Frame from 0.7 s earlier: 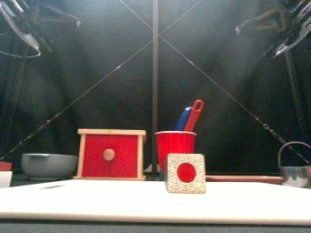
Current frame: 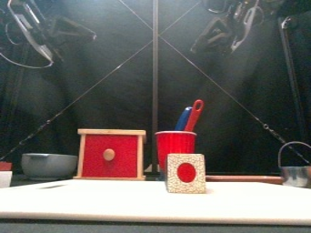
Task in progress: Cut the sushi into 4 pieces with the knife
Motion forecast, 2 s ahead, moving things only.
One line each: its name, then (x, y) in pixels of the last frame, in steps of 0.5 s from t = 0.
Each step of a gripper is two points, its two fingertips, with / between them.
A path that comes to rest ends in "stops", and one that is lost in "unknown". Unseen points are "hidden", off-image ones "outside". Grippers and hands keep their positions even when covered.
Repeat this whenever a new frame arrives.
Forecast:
robot's left gripper: (85, 33)/(85, 32) (87, 38)/(87, 37) (87, 39)/(87, 38) (87, 40)/(87, 39) (86, 43)/(86, 42)
robot's right gripper: (198, 44)/(198, 44) (200, 61)/(196, 73) (199, 84)/(194, 90) (200, 96)/(195, 100) (196, 105)/(191, 106)

